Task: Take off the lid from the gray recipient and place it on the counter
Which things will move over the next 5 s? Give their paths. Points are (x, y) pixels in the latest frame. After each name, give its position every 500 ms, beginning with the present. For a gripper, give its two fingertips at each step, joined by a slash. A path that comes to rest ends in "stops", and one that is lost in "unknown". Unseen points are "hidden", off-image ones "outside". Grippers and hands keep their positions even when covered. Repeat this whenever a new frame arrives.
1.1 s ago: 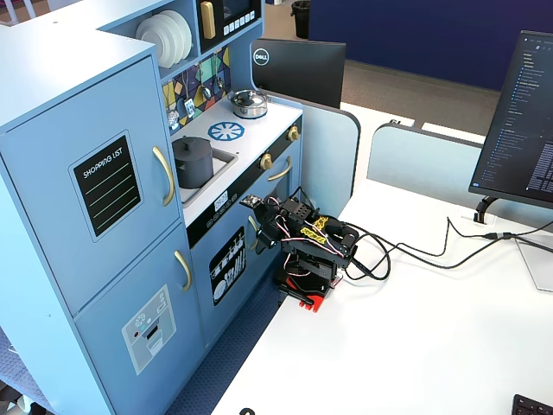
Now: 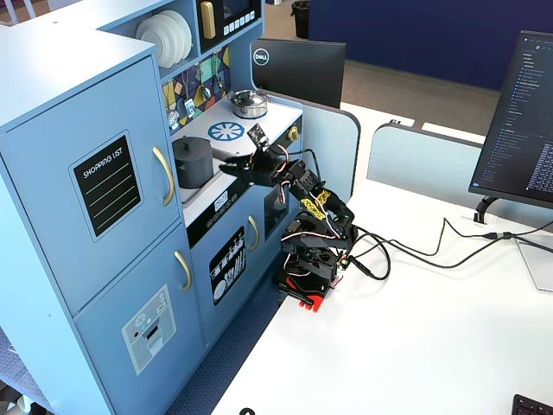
gray round lid: (191, 148) (191, 148) (191, 148) (191, 148) (191, 148) (203, 120) (239, 124) (241, 140) stops
black robot gripper: (219, 167)/(225, 161) (200, 152)/(213, 143) (191, 149)/(203, 140) (185, 148)/(194, 141) (179, 147)/(184, 142) (197, 117)/(202, 113) (233, 120)/(239, 118) (233, 137)/(239, 133) (229, 138)/(240, 133) (226, 137)/(244, 130) (234, 145)/(244, 141)

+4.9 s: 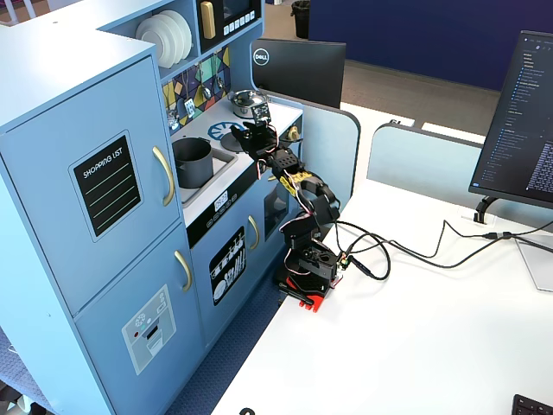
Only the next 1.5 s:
black robot gripper: (232, 127)/(244, 123) (243, 219)/(246, 214) (255, 253)/(257, 250) (257, 253)/(259, 250)

